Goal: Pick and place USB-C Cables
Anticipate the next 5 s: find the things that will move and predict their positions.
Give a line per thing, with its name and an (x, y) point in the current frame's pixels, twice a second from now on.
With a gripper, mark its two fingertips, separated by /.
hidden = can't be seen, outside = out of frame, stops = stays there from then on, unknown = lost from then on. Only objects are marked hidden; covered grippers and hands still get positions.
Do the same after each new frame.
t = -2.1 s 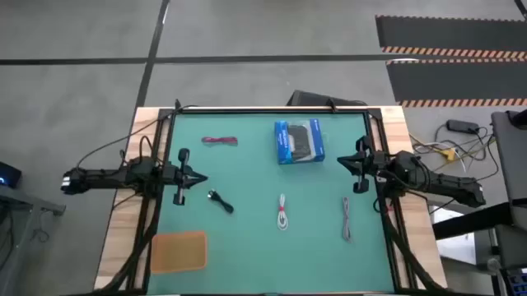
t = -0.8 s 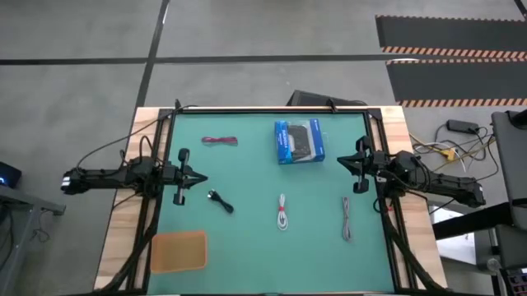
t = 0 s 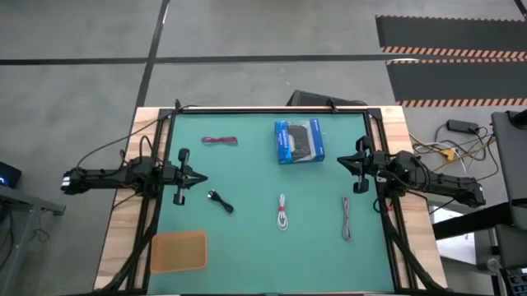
robot's right gripper: (335, 161)/(335, 161) (335, 161)/(335, 161) (335, 161)/(335, 161) (335, 159)/(335, 159) (335, 159)/(335, 159) (340, 154)/(340, 154) (333, 150)/(333, 150) (319, 149)/(319, 149) (288, 157)/(288, 157) (260, 165)/(260, 165) (241, 176)/(241, 176)

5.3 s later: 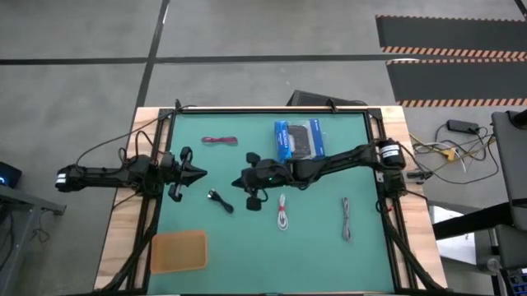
black coiled cable: (221, 201) (221, 201) (221, 201) (221, 201) (221, 201) (221, 201) (219, 203) (218, 205) (223, 204) (235, 200) (246, 188)
robot's left gripper: (208, 174)/(208, 174) (207, 173)/(207, 173) (207, 172)/(207, 172) (207, 172)/(207, 172) (208, 172)/(208, 172) (207, 172)/(207, 172) (208, 172)/(208, 172) (208, 172)/(208, 172) (208, 172)/(208, 172) (208, 168)/(208, 168) (211, 163)/(211, 163)
robot's right gripper: (232, 184)/(232, 184) (224, 188)/(224, 188) (220, 192)/(220, 192) (221, 195)/(221, 195) (220, 202)/(222, 192) (223, 206)/(226, 194) (225, 203)/(227, 198) (225, 201)/(225, 200) (233, 211)/(233, 210) (248, 203)/(248, 202) (256, 189)/(257, 188)

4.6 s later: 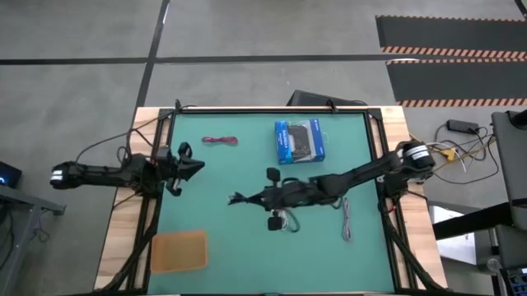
black coiled cable: (239, 199) (248, 184) (252, 179) (253, 179) (253, 179) (253, 180) (253, 187) (238, 208) (206, 229) hidden hidden
robot's left gripper: (207, 165)/(207, 165) (217, 164)/(217, 164) (245, 179)/(245, 180) (249, 178)/(249, 180) (260, 175)/(257, 187) (257, 179)/(257, 181) (258, 184)/(258, 184) (237, 211)/(237, 211) (190, 240)/(190, 240) (181, 245)/(181, 246) (182, 244)/(182, 245)
robot's right gripper: (249, 199)/(249, 198) (257, 187)/(258, 186) (257, 180)/(258, 180) (257, 182)/(257, 181) (257, 181)/(257, 180) (257, 183)/(257, 180) (261, 187)/(262, 176) (289, 179)/(290, 169) (289, 179)/(289, 169) (285, 170)/(287, 162) (286, 171)/(288, 163)

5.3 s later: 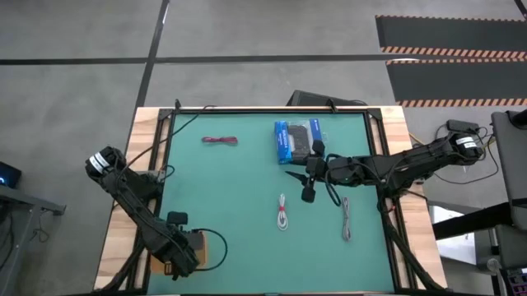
robot's left gripper: (180, 246)/(180, 246) (181, 244)/(181, 245) (181, 244)/(181, 245) (181, 244)/(181, 245) (179, 246)/(178, 247) (179, 245)/(179, 248) (179, 248)/(178, 252) (175, 258)/(175, 261) (193, 263)/(193, 267) (220, 237)/(220, 241) (231, 194)/(231, 198)
robot's right gripper: (286, 171)/(288, 163) (287, 172)/(289, 164) (287, 172)/(289, 165) (287, 172)/(289, 165) (288, 172)/(289, 166) (288, 173)/(290, 166) (288, 173)/(290, 166) (288, 173)/(290, 166) (290, 176)/(291, 169) (290, 185)/(291, 179) (292, 187)/(293, 182)

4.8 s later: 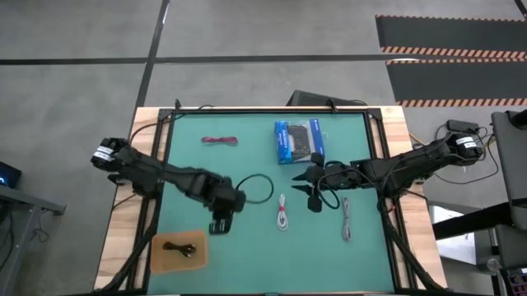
robot's left gripper: (229, 210)/(229, 214) (230, 174)/(229, 177) (226, 146)/(226, 149) (214, 137)/(214, 140) (217, 134)/(219, 136) (219, 136)/(222, 140) (221, 132)/(225, 139) (224, 131)/(228, 137) (221, 136)/(225, 142) (223, 137)/(225, 141) (225, 140)/(225, 140)

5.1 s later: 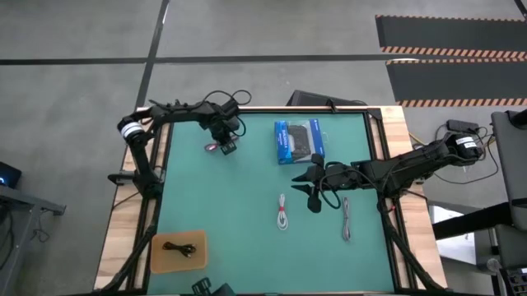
red coiled cable: (221, 143) (239, 136) (243, 162) (246, 188) (251, 205) (257, 210) (259, 211) (259, 209) (263, 209) (263, 209) (253, 209)
robot's left gripper: (226, 140)/(226, 140) (241, 134)/(241, 135) (250, 151)/(250, 151) (252, 184)/(252, 184) (254, 208)/(254, 209) (260, 210)/(260, 211) (261, 210)/(261, 211) (261, 209)/(261, 210) (262, 205)/(262, 205) (267, 209)/(267, 210) (246, 210)/(246, 211)

